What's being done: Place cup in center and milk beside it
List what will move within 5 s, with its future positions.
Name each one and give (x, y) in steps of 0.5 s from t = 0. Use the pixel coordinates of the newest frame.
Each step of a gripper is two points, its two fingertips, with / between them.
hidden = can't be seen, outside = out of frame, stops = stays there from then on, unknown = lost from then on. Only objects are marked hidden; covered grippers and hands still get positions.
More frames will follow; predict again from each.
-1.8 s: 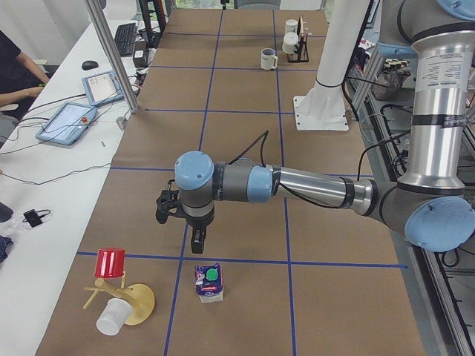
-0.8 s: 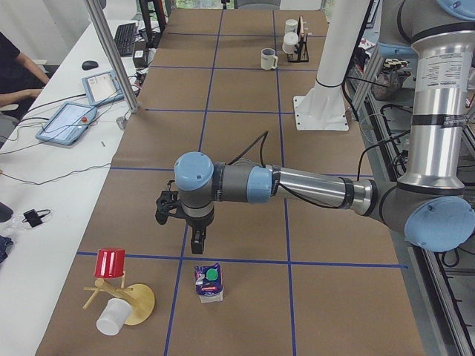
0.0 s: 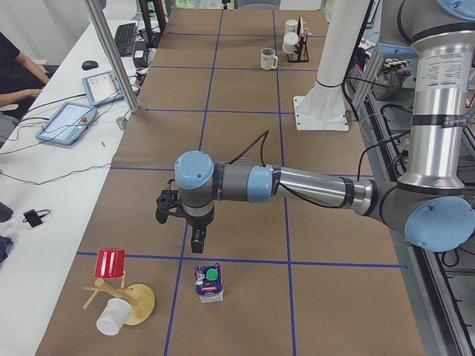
white mug: (268, 59) (268, 59) (268, 59) (268, 59) (268, 59) (268, 59) (268, 59) (268, 59) (267, 58) (259, 55) (238, 59)
robot's left gripper: (199, 249)/(204, 222) (199, 248)/(204, 221) (200, 248)/(204, 221) (200, 248)/(204, 221) (200, 247)/(205, 220) (202, 239)/(207, 212) (208, 242)/(211, 215) (207, 243)/(211, 216) (205, 240)/(210, 213) (200, 237)/(206, 211) (197, 236)/(204, 209)
robot's right gripper: (227, 9)/(230, 2) (225, 6)/(227, 1) (225, 20)/(225, 15) (239, 33)/(235, 31) (252, 40)/(247, 37) (260, 44)/(255, 40) (269, 50)/(262, 46) (270, 55)/(264, 52) (269, 54)/(268, 53) (260, 50)/(260, 50) (237, 52)/(237, 52)

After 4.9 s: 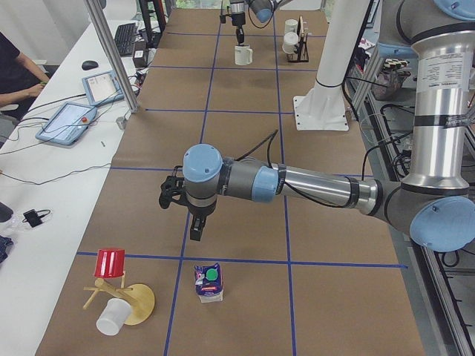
white mug: (243, 55) (221, 76) (211, 90) (208, 98) stops
robot's left gripper: (197, 236)/(204, 210) (195, 234)/(202, 208) (192, 238)/(200, 211) (192, 239)/(199, 213) (189, 239)/(196, 212) (207, 263)/(214, 236) (203, 291)/(209, 261) (192, 297)/(195, 266) (194, 292)/(195, 261) (200, 289)/(201, 259) (203, 294)/(204, 265)
robot's right gripper: (242, 51)/(242, 51) (221, 68)/(221, 67) (210, 87)/(210, 86) (210, 92)/(210, 92) (205, 88)/(205, 82) (199, 69)/(200, 61) (199, 65)/(200, 58) (199, 66)/(201, 58) stops

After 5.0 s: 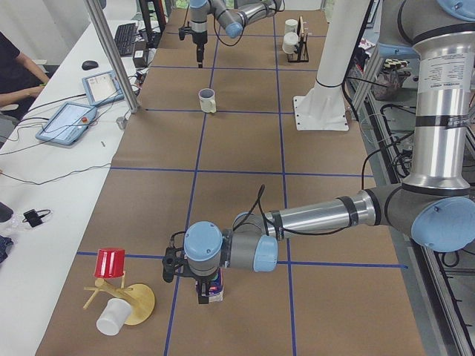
blue and white milk carton: (209, 283) (209, 283) (209, 283) (209, 283) (206, 270) (197, 247) (176, 196) (185, 139) (194, 113) (201, 103) (206, 103)
robot's left gripper: (203, 295)/(205, 265) (205, 297)/(207, 268) (205, 295)/(207, 266) (208, 294)/(209, 268) (205, 281)/(206, 267) (197, 249)/(198, 237) (168, 188)/(171, 178) (182, 131)/(182, 124) (193, 102)/(192, 96) (198, 96)/(197, 90) (203, 97)/(203, 91)
robot's right gripper: (202, 68)/(203, 60) (203, 68)/(204, 60) (203, 68)/(204, 60) (203, 67)/(204, 59) (204, 67)/(205, 59) (205, 67)/(206, 59) (208, 64)/(209, 56) (207, 59)/(209, 52) (204, 42)/(206, 35) (209, 27)/(210, 20) (212, 23)/(213, 16)

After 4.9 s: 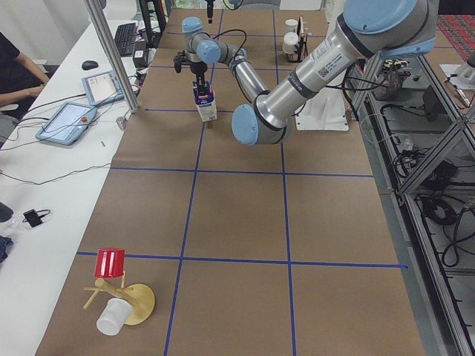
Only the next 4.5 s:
robot's left gripper: (203, 97)/(202, 91) (205, 98)/(205, 93) (202, 96)/(202, 83) (195, 107)/(197, 93) (179, 158)/(185, 141) (173, 228)/(178, 205) (176, 254)/(181, 228) (182, 265)/(187, 239) (186, 254)/(190, 227) (187, 254)/(191, 227)
robot's right gripper: (212, 23)/(213, 16) (213, 22)/(214, 15) (214, 20)/(215, 14) (217, 17)/(218, 10) (222, 12)/(223, 6) (230, 11)/(230, 4) stops

